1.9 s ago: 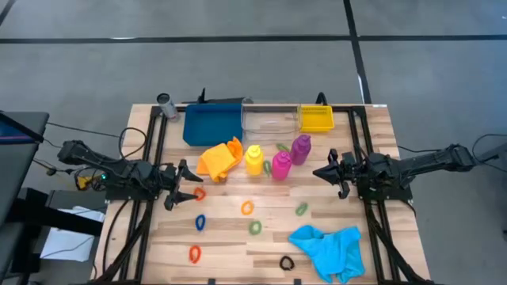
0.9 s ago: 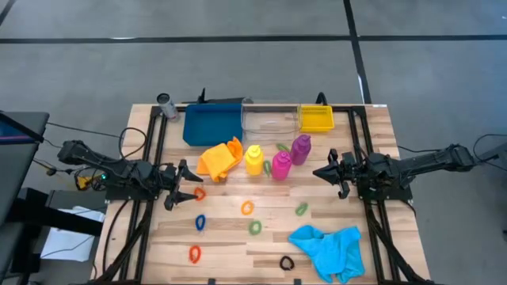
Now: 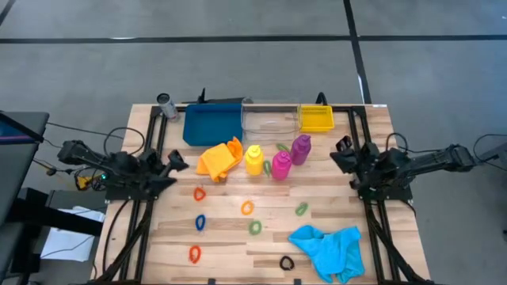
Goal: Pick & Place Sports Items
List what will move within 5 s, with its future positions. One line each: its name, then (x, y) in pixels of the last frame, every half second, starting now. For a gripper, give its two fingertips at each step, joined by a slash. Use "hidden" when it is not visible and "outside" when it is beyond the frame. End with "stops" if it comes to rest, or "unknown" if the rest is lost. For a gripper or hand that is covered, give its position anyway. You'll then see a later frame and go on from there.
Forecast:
robot's left gripper: (188, 165)/(177, 179) (179, 167)/(166, 183) (187, 144)/(186, 159) (217, 126)/(225, 139) (222, 117)/(231, 132) (214, 108)/(225, 122) stops
robot's right gripper: (330, 155)/(330, 155) (336, 164)/(336, 164) (327, 147)/(327, 147) (326, 137)/(326, 137) (327, 125)/(329, 122) (316, 128)/(324, 115) (307, 133)/(314, 121) (307, 109)/(317, 97) (293, 132)/(299, 119) (288, 151)/(289, 137) (287, 154)/(286, 139)

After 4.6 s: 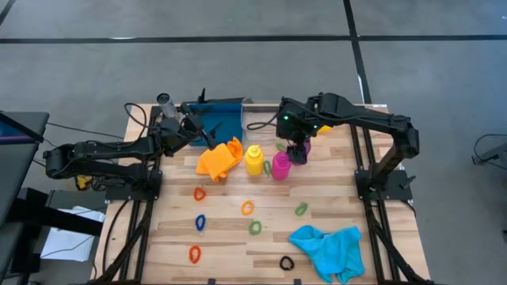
pink bottle: (281, 165) (281, 165) (281, 165) (281, 165) (281, 165) (281, 165) (281, 165) (282, 165) (282, 158) (281, 137) (280, 116)
robot's right gripper: (287, 153)/(288, 139) (286, 155)/(287, 141) (281, 158)/(284, 144) (281, 159)/(284, 146) (284, 166)/(286, 153) (280, 166)/(282, 153) (281, 166)/(284, 154) (282, 165)/(283, 155) (285, 156)/(286, 145) (286, 123)/(289, 112) (292, 93)/(297, 84)

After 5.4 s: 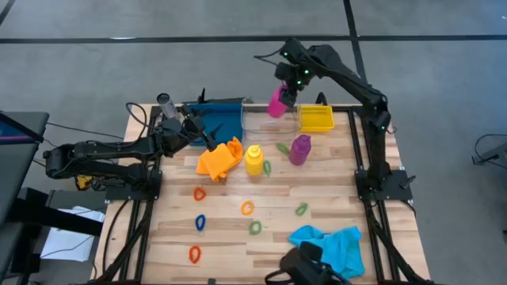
pink bottle: (280, 101) (285, 101) (288, 103) (289, 106) stops
robot's right gripper: (282, 99)/(286, 91) (287, 99)/(291, 91) (290, 98)/(294, 91) (290, 105)/(294, 98) (289, 104)/(294, 96) (289, 103)/(294, 95) (289, 94)/(295, 85) (285, 102)/(290, 91) (278, 118)/(285, 108) (280, 133)/(285, 120) (301, 139)/(309, 129)

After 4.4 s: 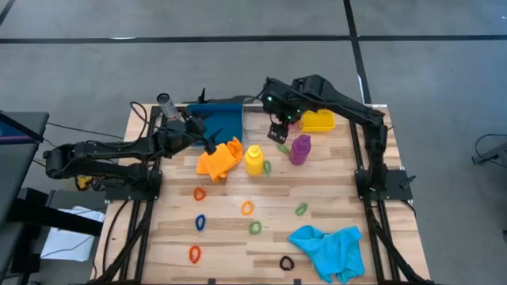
purple bottle: (300, 150) (301, 148) (302, 146) (303, 146) (303, 146) (302, 145) (302, 145) (301, 145) (299, 143) (296, 135) (293, 115)
robot's right gripper: (275, 130)/(281, 118) (298, 140)/(306, 129) (303, 140)/(311, 131) (303, 140)/(310, 130) (304, 142)/(308, 131) (304, 144)/(306, 132) (304, 141)/(304, 129) (303, 140)/(304, 128) (303, 144)/(304, 133) (303, 138)/(305, 128) (299, 110)/(302, 99)

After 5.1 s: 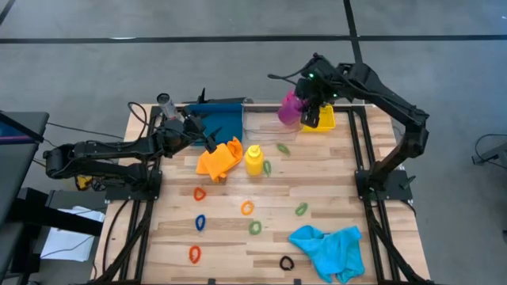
purple bottle: (292, 110) (293, 118) (293, 121) (293, 123) (291, 128) stops
robot's left gripper: (214, 111)/(224, 124) (214, 111)/(224, 124) (214, 111)/(224, 124) (214, 111)/(224, 124) (214, 111)/(224, 124) (214, 111)/(224, 124) (214, 107)/(224, 120) (213, 103)/(224, 115) (225, 119)/(231, 134) (231, 121)/(237, 136) (244, 125)/(249, 141)
robot's right gripper: (299, 110)/(302, 99) (299, 119)/(301, 109) (297, 125)/(300, 115) (297, 125)/(300, 115) (297, 126)/(300, 114) (294, 123)/(297, 112) (296, 117)/(301, 106) (298, 115)/(303, 103) (290, 121)/(295, 108) (289, 129)/(296, 117) (299, 141)/(307, 131)

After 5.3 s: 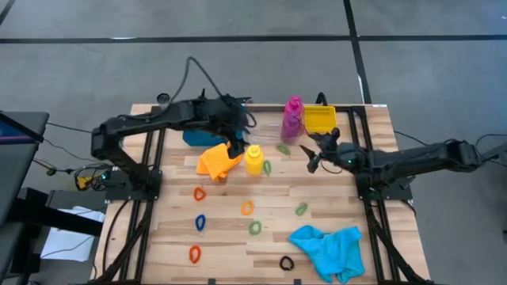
yellow bottle: (253, 160) (254, 160) (254, 160) (255, 161) (254, 161) (255, 159) (256, 156) (256, 148) (255, 120) (256, 105) (257, 105)
robot's left gripper: (245, 131)/(250, 146) (251, 141)/(256, 155) (254, 147)/(258, 160) (251, 149)/(255, 162) (254, 148)/(259, 161) (257, 148)/(260, 162) (256, 149)/(259, 158) (260, 137)/(262, 146) (255, 104)/(260, 114) (256, 94)/(260, 102) (255, 94)/(260, 102)
robot's right gripper: (300, 145)/(307, 136) (304, 145)/(312, 136) (305, 143)/(313, 134) stops

